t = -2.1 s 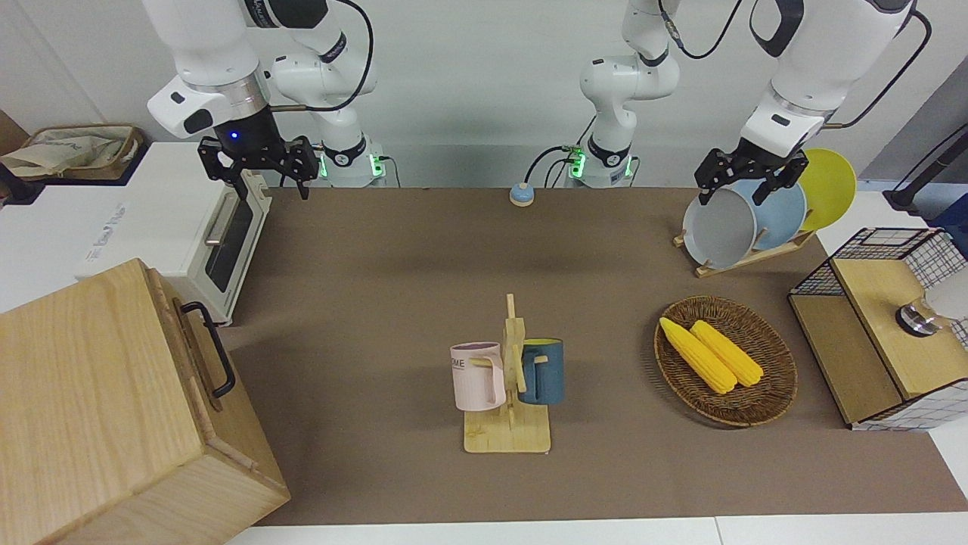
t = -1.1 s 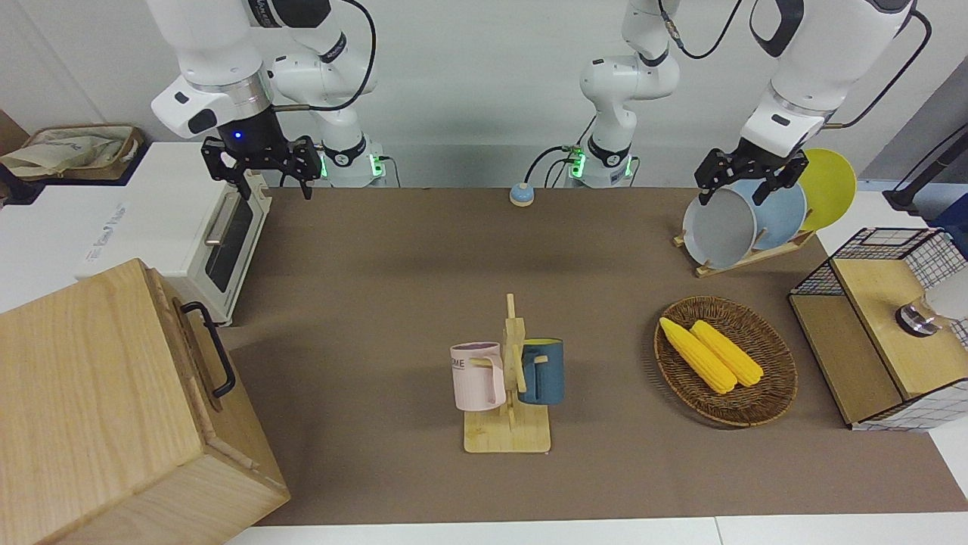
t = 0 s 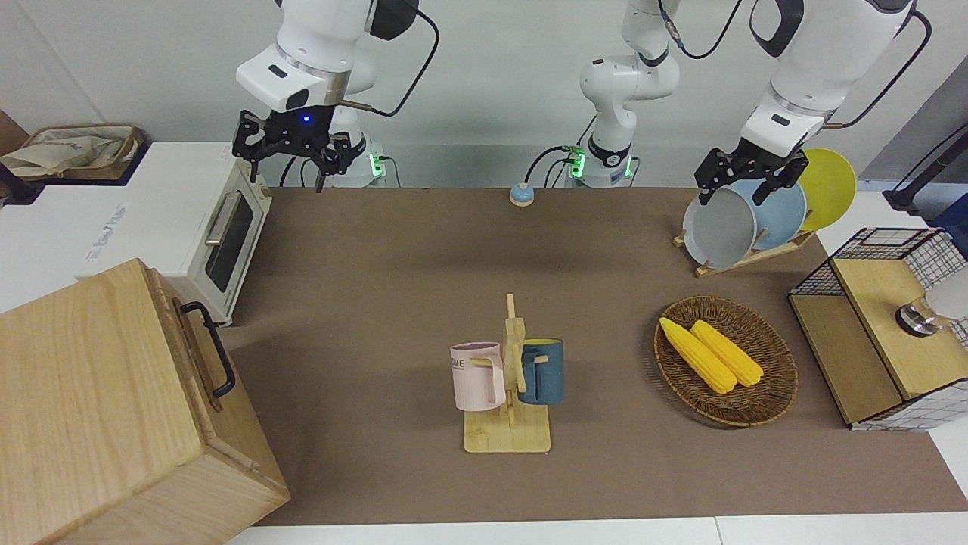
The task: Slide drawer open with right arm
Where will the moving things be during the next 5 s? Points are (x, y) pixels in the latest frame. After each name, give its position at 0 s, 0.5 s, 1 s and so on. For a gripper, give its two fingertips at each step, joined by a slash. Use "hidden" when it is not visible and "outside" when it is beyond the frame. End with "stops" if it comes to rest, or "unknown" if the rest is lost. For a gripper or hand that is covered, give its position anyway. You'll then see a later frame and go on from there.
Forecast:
wooden drawer with black handle: (123, 404) (123, 404) (123, 404) (123, 404) (123, 404) (123, 404) (123, 404) (124, 403) (136, 397) (173, 380) (213, 361)
small green box: hidden hidden hidden hidden hidden hidden hidden hidden hidden (218, 341) (252, 324)
robot's right gripper: (255, 180)/(316, 189) (259, 185)/(312, 204) (262, 209)/(302, 235) (259, 250)/(291, 276) (234, 292)/(264, 319) (220, 321)/(244, 348) (191, 338)/(213, 360) (201, 353)/(206, 358) (210, 349)/(215, 354) (255, 327)/(259, 332) (299, 307)/(302, 312)

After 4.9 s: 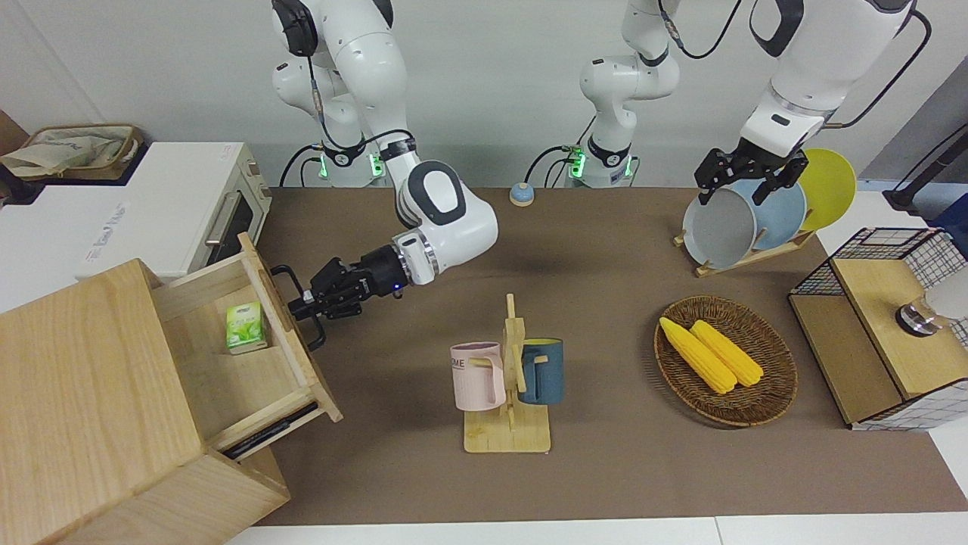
wooden drawer with black handle: (207, 363) (246, 345) (260, 338) (267, 334) stops
small green box: (247, 327) (287, 308) (301, 303) (309, 297) stops
robot's right gripper: (292, 310)/(295, 315) (333, 291)/(335, 296) (347, 285)/(350, 290) (355, 281)/(357, 287) (364, 271)/(373, 291) (368, 264)/(380, 293) (394, 253)/(410, 281) (406, 237)/(435, 262) (386, 213)/(431, 232) (345, 184)/(401, 192) (278, 185)/(337, 186)

